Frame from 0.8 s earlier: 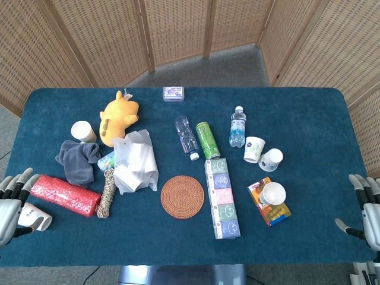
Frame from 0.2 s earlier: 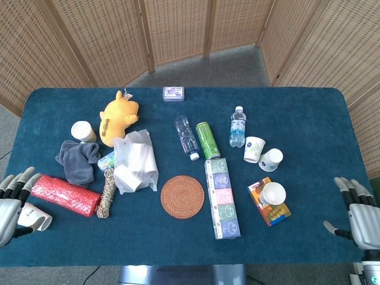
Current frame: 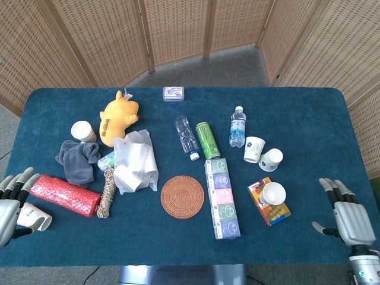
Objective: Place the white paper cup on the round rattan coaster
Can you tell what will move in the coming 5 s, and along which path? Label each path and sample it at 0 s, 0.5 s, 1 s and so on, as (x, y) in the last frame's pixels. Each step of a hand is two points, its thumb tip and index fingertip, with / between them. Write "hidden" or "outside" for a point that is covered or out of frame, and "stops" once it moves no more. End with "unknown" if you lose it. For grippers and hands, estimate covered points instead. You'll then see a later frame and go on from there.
white paper cup: (273, 194) (273, 194) (273, 194) (273, 194) (268, 195) (237, 195) (210, 197) (190, 199) (179, 198) (181, 194) (186, 192)
left robot hand: (43, 219)/(39, 175) (46, 220)/(42, 176) (44, 220)/(41, 176) (43, 220)/(40, 176) (45, 221)/(41, 177) (45, 221)/(41, 177) (43, 221)/(39, 176) (41, 220)/(37, 176) (37, 219)/(32, 174) stops
right robot hand: (313, 223)/(320, 179) (296, 216)/(299, 173) (281, 213)/(280, 172) (276, 208)/(276, 180) (274, 208)/(272, 183) (244, 208)/(241, 181) (216, 209)/(213, 182) (195, 210)/(192, 184) (183, 208)/(180, 184) (184, 204)/(183, 180) (188, 204)/(185, 174)

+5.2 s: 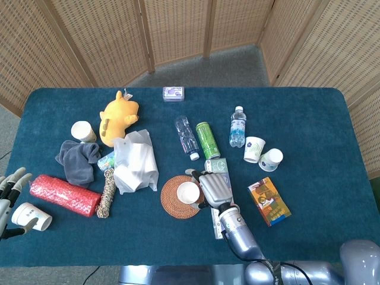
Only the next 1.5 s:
right robot hand: (191, 205)/(186, 172) (198, 196)/(192, 157) (247, 179)/(248, 139) (303, 183)/(312, 144)

